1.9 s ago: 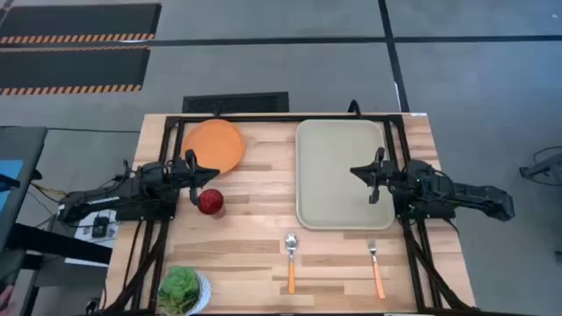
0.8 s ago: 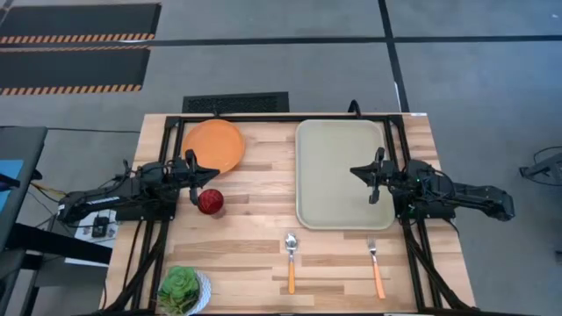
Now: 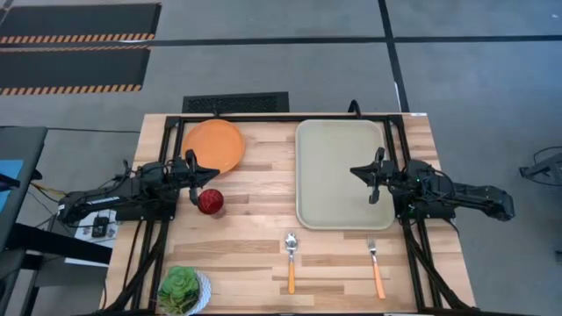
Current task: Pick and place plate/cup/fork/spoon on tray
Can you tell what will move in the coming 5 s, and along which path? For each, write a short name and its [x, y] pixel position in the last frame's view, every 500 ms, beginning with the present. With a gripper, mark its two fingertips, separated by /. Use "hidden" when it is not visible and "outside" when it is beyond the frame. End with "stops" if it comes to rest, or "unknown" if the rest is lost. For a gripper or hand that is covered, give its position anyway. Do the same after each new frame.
beige tray: [343, 174] [343, 174] [343, 174] [343, 174] [343, 174] [343, 174] [343, 173] [342, 173] [334, 189] [329, 177] [316, 160]
orange-handled fork: [376, 268] [376, 268] [376, 268] [376, 268] [376, 268] [376, 268] [376, 268] [376, 268] [375, 280] stops
robot's left gripper: [220, 172]/[220, 172] [216, 167]/[216, 167] [233, 164]/[233, 165] [270, 165]/[270, 166] [292, 175]/[297, 178] [297, 170]/[303, 174] [295, 169]/[300, 173] [297, 169]/[301, 173] [297, 160]/[298, 161] [296, 145]/[297, 146] [285, 125]/[286, 126]

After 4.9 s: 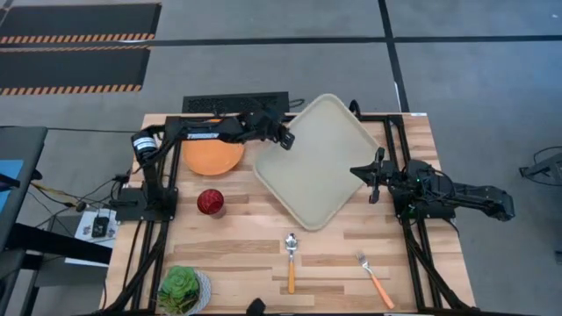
beige tray: [319, 161] [304, 156] [305, 161] [307, 165] [305, 172] [303, 177] [306, 176] [301, 182] stops
robot's left gripper: [287, 127]/[288, 128] [281, 118]/[281, 119] [285, 114]/[285, 115] [297, 119]/[297, 120] [301, 128]/[301, 129] [298, 134]/[298, 135] [297, 132]/[298, 133] [295, 137]/[295, 139] [294, 134]/[294, 138] [294, 131]/[294, 135] [295, 141]/[295, 141]

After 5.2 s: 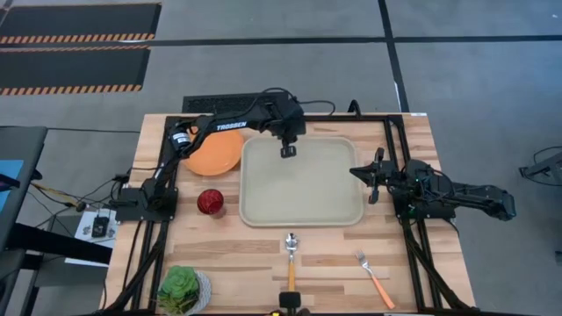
orange plate: [212, 147] [212, 147] [212, 147] [212, 147] [212, 146] [207, 141] [238, 136] [280, 146] [295, 169] [297, 173] [298, 173]
robot's left gripper: [296, 140]/[296, 140] [279, 142]/[279, 142] [231, 152]/[231, 152] [226, 163]/[228, 166] [224, 166]/[227, 173] [222, 166]/[222, 166] [240, 148]/[240, 148] [286, 179]/[286, 179] [291, 196]/[291, 196] [293, 204]/[293, 204] [294, 201]/[294, 201]

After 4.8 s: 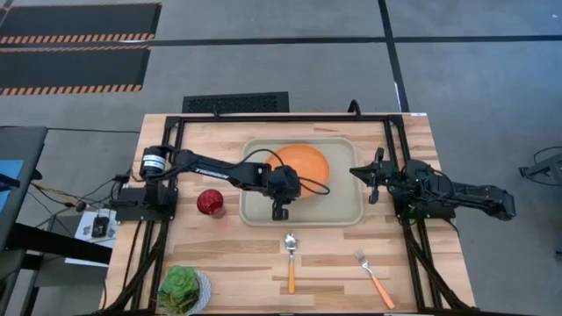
robot's left gripper: [294, 199]/[294, 199] [294, 205]/[294, 205] [294, 201]/[294, 207] [282, 188]/[282, 189] [249, 158]/[249, 158] [240, 152]/[240, 152] [238, 151]/[238, 151] [237, 151]/[237, 152] [237, 153]/[237, 153] [239, 174]/[239, 174] [222, 198]/[223, 201]
robot's right gripper: [350, 171]/[350, 169] [350, 171]/[350, 169] [351, 166]/[351, 166] [356, 153]/[356, 152] [353, 138]/[353, 138] [344, 134]/[345, 134] [322, 129]/[322, 129] [313, 134]/[313, 134] [311, 136]/[311, 136] [308, 132]/[308, 132] [313, 150]/[313, 149]

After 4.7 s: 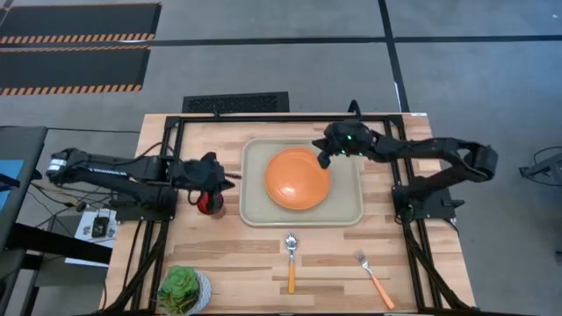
red cup: [211, 204] hidden hidden [220, 185] [249, 149] [251, 146] [253, 147] stops
robot's left gripper: [234, 185]/[234, 185] [217, 202]/[219, 208] [218, 206]/[220, 212] [219, 194]/[219, 195] [248, 157]/[248, 157] [253, 151]/[253, 151] [256, 155]/[256, 155] [257, 153]/[257, 155] [258, 147]/[258, 150] [246, 153]/[246, 156] [234, 172]/[234, 173]
robot's right gripper: [311, 142]/[312, 142] [312, 151]/[312, 151] [312, 151]/[312, 151] [312, 152]/[312, 152] [312, 152]/[312, 152] [311, 154]/[312, 154] [311, 154]/[311, 154] [311, 154]/[311, 154] [311, 154]/[311, 154] [339, 159]/[339, 159] [363, 166]/[363, 166]

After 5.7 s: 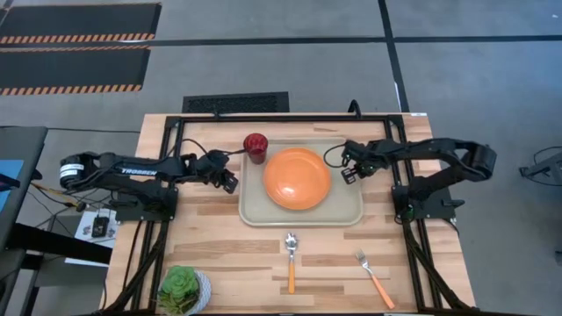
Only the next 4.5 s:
beige tray: [300, 182] [298, 183] [296, 186] [295, 188] stops
orange plate: [297, 178] [294, 180] [292, 182] [290, 184] [288, 186] stops
red cup: [256, 148] [253, 149] [250, 152] [248, 154] stops
robot's left gripper: [234, 174]/[234, 174] [238, 178]/[238, 178] [237, 185]/[237, 185] [233, 184]/[233, 184] [232, 186]/[232, 186] [230, 188]/[230, 188] [222, 177]/[222, 177] [227, 179]/[227, 179] [225, 189]/[225, 189] [225, 189]/[225, 189]
robot's right gripper: [358, 172]/[359, 172] [355, 174]/[355, 173] [354, 175]/[354, 175] [351, 179]/[352, 179] [351, 180]/[351, 179] [350, 181]/[350, 181] [355, 177]/[355, 177] [345, 185]/[345, 185] [352, 250]/[353, 250] [367, 279]/[375, 273]

